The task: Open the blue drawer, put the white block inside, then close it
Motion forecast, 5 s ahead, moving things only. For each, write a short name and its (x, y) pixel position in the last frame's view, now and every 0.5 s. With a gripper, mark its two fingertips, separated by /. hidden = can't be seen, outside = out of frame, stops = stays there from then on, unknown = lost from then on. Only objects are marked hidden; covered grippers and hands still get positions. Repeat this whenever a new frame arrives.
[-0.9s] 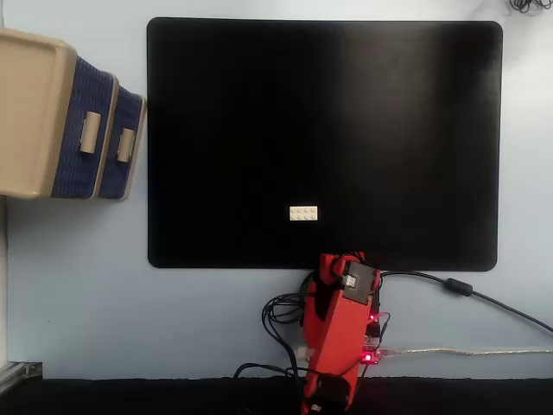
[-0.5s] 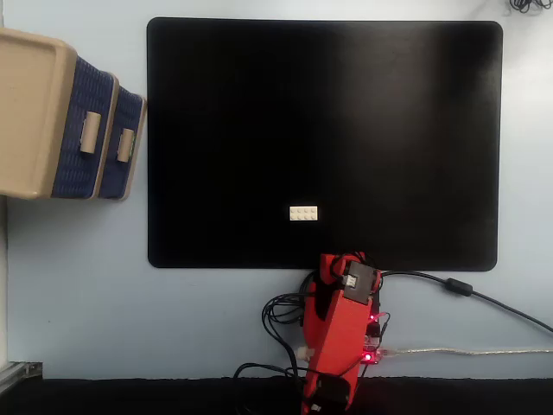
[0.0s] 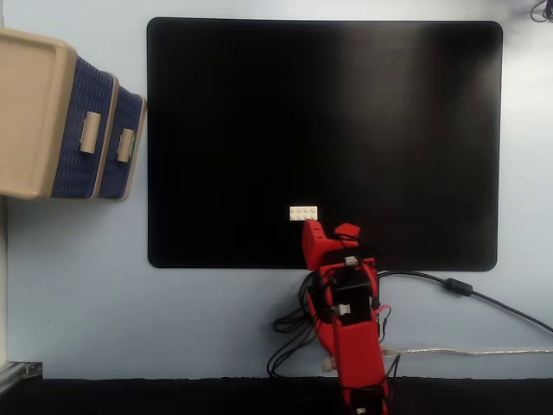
blue drawer with beige handle: (97, 138) (97, 138) (97, 138) (97, 138) (97, 138) (135, 149) (146, 152) stops
red robot gripper: (310, 221)/(347, 226) (200, 195)/(227, 198) (150, 153)/(166, 160) (116, 141)/(133, 149) (118, 133)/(130, 144) (168, 146)/(175, 156) (190, 184)/(198, 188) (268, 187)/(288, 196) (290, 202)/(324, 201) (296, 213)/(328, 207) (296, 215)/(319, 210)

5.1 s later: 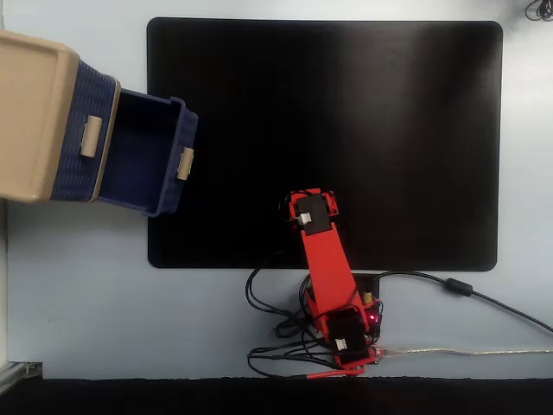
white toy block: hidden hidden hidden (181, 169) (142, 159) (146, 162) (143, 161) (123, 156) hidden hidden hidden
blue drawer with beige handle: (146, 152) (146, 152) (146, 152) (146, 152) (146, 152) (146, 152) (142, 151) (124, 147) (97, 141) stops
red robot gripper: (296, 215)/(317, 211) (296, 215)/(314, 211) (235, 195)/(251, 185) (175, 174)/(188, 159) (134, 161)/(151, 147) (145, 161)/(172, 146) (180, 163)/(204, 151) (150, 158)/(176, 153) (140, 140)/(173, 144) (260, 158)/(304, 167) (330, 252)/(359, 251)

